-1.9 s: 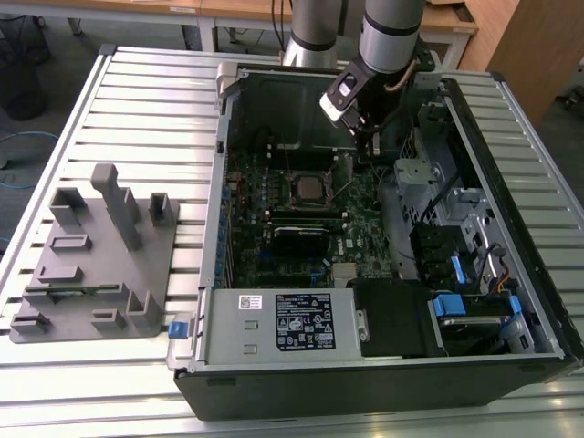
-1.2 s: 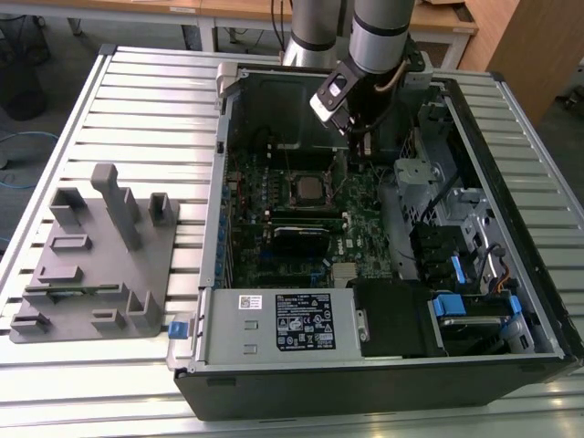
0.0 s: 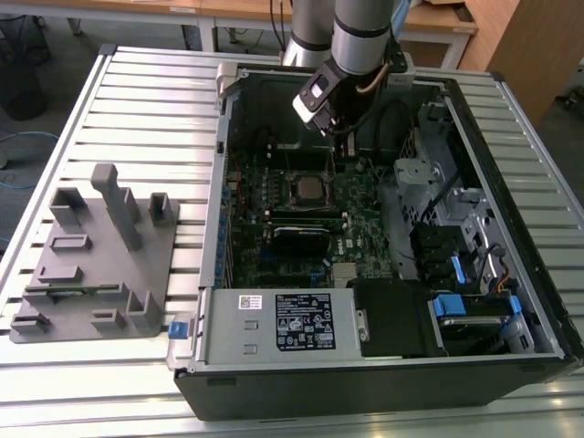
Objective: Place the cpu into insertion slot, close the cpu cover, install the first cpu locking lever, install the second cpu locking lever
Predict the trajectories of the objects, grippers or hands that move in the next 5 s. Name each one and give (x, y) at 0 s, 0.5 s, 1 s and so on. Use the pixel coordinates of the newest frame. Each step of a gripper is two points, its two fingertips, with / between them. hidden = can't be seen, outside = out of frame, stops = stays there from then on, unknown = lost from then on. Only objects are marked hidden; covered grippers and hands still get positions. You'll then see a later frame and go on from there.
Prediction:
metal CPU socket cover: (328, 170) (316, 183) (311, 188) stops
black robot gripper: (337, 170)/(339, 173) (333, 170)/(336, 174) (331, 171)/(334, 174) (331, 171)/(334, 174) (330, 170)/(333, 174) (328, 170)/(331, 173) (328, 170)/(331, 173) (328, 170)/(330, 173) (327, 170)/(330, 174) (327, 171)/(329, 174) (323, 171)/(325, 175)

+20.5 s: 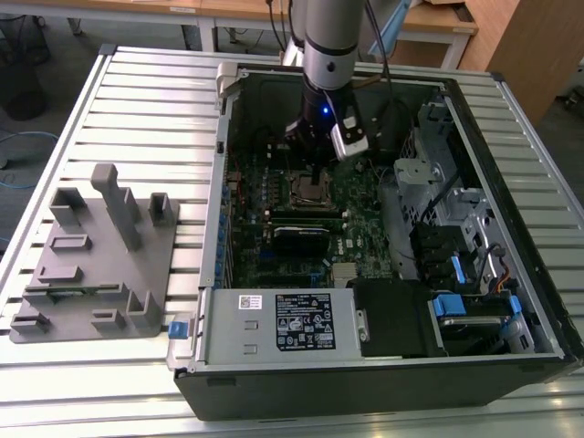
black robot gripper: (313, 185)/(318, 184) (311, 185)/(316, 184) (310, 185)/(315, 184) (309, 186)/(313, 185) (307, 186)/(312, 185) (307, 187)/(311, 186) (307, 187)/(311, 186) (306, 187)/(310, 186) (304, 187)/(308, 186) stops

